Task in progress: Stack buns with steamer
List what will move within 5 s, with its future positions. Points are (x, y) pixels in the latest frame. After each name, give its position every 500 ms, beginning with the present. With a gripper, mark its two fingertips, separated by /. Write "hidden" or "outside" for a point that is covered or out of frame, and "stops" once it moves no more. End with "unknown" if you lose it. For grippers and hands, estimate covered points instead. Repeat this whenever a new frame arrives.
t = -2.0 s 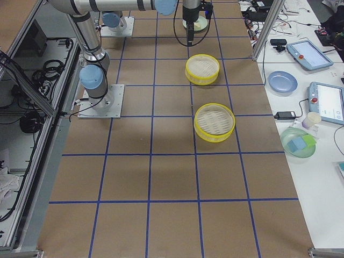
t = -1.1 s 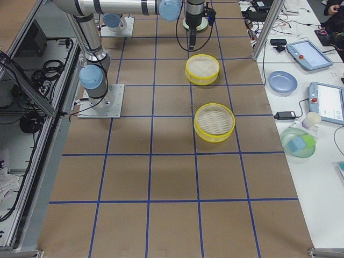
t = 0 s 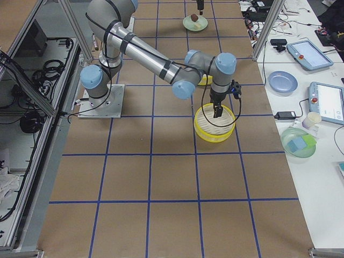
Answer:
yellow steamer tray: (214, 123) (214, 123) (214, 123) (214, 123) (214, 122) (214, 122) (213, 120) (212, 118) (212, 110) (210, 93) (208, 74)
white bun: (197, 25) (197, 25) (197, 25) (197, 25) (202, 25) (206, 27) (204, 41) (201, 55) hidden hidden hidden
robot's left gripper: (199, 10)/(201, 15) (199, 20)/(201, 25) (197, 23)/(199, 27) (198, 26)/(198, 28) (203, 22)/(204, 23) (207, 30)/(208, 30) (205, 45)/(206, 45) (201, 56)/(201, 56) (198, 53)/(205, 54) (204, 36)/(211, 36) (202, 16)/(206, 19)
robot's right gripper: (212, 103)/(215, 116) (215, 122)/(220, 136) (216, 130)/(221, 142) (216, 134)/(219, 142) (216, 136)/(218, 141) (216, 137)/(217, 139) (218, 137)/(218, 138) (217, 133)/(217, 135) (215, 126)/(216, 127) (213, 103)/(213, 104) (209, 72)/(209, 73)

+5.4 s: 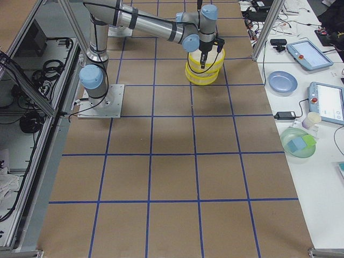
robot's left gripper: (199, 11)/(199, 15) (197, 9)/(193, 13) (199, 11)/(194, 16) (198, 15)/(193, 19) (196, 18)/(194, 20) (198, 17)/(197, 18) (202, 17)/(202, 17) (205, 17)/(205, 18) (208, 19)/(209, 19) (210, 27)/(211, 27) (206, 43)/(207, 43)
robot's right gripper: (203, 67)/(203, 68) (201, 69)/(201, 70) (201, 70)/(201, 70) (200, 71)/(199, 72) (200, 71)/(200, 72) (201, 71)/(201, 72) (201, 71)/(201, 72) (202, 72)/(201, 73) (203, 69)/(201, 74) (205, 56)/(202, 66) (199, 39)/(196, 49)

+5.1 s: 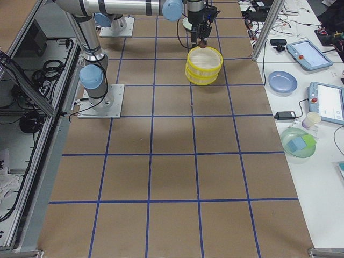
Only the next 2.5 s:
brown bun: (203, 44) (207, 55) (208, 57) stops
robot's left gripper: (205, 45)/(206, 45) (201, 46)/(209, 44) (202, 39)/(211, 38) (204, 27)/(210, 26) (200, 10)/(203, 12) outside
robot's right gripper: (197, 36)/(195, 47) (191, 28)/(191, 38) (195, 23)/(198, 33) (193, 25)/(196, 35) (191, 26)/(194, 36) (191, 26)/(194, 36)

